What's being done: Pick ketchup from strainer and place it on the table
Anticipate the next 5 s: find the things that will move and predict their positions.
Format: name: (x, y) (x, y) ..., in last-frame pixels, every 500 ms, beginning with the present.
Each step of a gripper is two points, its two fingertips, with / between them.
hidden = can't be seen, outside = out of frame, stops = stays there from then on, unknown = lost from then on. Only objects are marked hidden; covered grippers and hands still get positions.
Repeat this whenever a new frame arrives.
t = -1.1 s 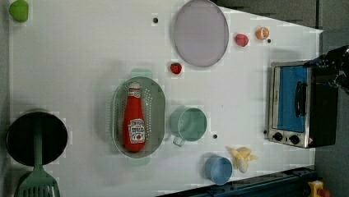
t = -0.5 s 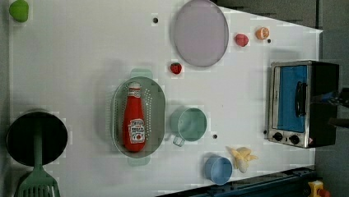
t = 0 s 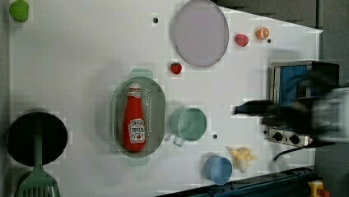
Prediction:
red ketchup bottle: (134, 120) (134, 120) (134, 120) (134, 119) (135, 117) (136, 116) (145, 116) (155, 115) (202, 85) (256, 50) (251, 61)
robot gripper: (233, 111)/(262, 121) (173, 126)/(195, 133) (139, 133)/(158, 141) (129, 136)/(148, 137) (122, 131)/(142, 132) (124, 127)/(144, 128) (132, 127)/(154, 128) (139, 127)/(164, 129) (187, 94)/(210, 100) (242, 55)/(264, 64) (238, 67)/(258, 74)

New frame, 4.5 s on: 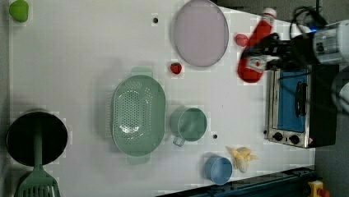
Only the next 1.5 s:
red ketchup bottle: (256, 50) (251, 61) (245, 72) (240, 84)
robot gripper: (242, 55)/(264, 64) (238, 66)/(258, 73) (234, 77)/(252, 83) (230, 88)/(247, 93)

